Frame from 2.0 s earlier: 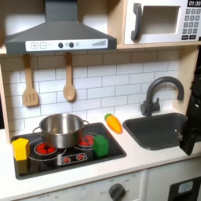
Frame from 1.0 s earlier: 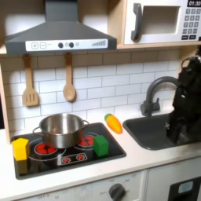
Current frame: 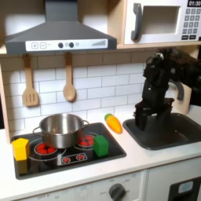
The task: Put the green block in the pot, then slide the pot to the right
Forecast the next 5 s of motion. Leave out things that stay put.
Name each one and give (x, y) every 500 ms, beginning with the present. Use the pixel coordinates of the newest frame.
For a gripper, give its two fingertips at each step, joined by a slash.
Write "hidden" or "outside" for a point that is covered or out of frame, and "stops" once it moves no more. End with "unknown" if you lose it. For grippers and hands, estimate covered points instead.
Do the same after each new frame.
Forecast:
gripper: (141, 128)/(157, 124) (126, 123)/(142, 119) (114, 121)/(129, 117) (100, 123)/(116, 119) (95, 126)/(111, 123) (93, 132)/(109, 128) (93, 140)/(108, 137) (92, 147)/(107, 143) (91, 149)/(106, 145) (94, 148)/(103, 146) (95, 148)/(103, 146)

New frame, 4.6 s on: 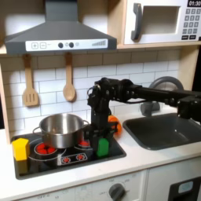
green block: (101, 146) (103, 143) (102, 137) (98, 128) (93, 118) (86, 114) (79, 114) (72, 117) (67, 122) (62, 128) (58, 131)
gripper: (94, 148)/(103, 146) (95, 148)/(103, 146) (96, 135)/(104, 133) (92, 123)/(100, 120) (87, 115)/(94, 112) (78, 113)/(86, 110) (70, 113)/(78, 110) (64, 114)/(71, 111) (59, 113)/(67, 110) (56, 114)/(69, 109) (55, 114)/(70, 109)

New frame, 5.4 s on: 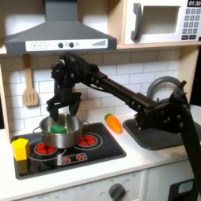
green block: (58, 131) (58, 131) (58, 131) (59, 131) (59, 131) (62, 130) (69, 129) (76, 128) (83, 127) (87, 126) (91, 126)
steel pot: (62, 131) (62, 131) (62, 131) (62, 131) (62, 131) (66, 130) (73, 129) (80, 127) (86, 127) (90, 126) (94, 126)
gripper: (54, 118)/(69, 113) (54, 124)/(68, 119) (56, 126)/(71, 122) (57, 129)/(71, 125) (59, 130)/(74, 126) (65, 130)/(79, 125) (72, 128)/(86, 124) (78, 127)/(93, 123) (85, 126)/(99, 122) (89, 126)/(104, 122) (93, 126)/(107, 122)

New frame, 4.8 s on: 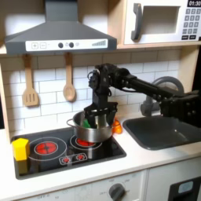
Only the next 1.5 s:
gripper: (92, 126)/(106, 122) (94, 126)/(108, 123) (95, 123)/(110, 120) (99, 115)/(114, 112)

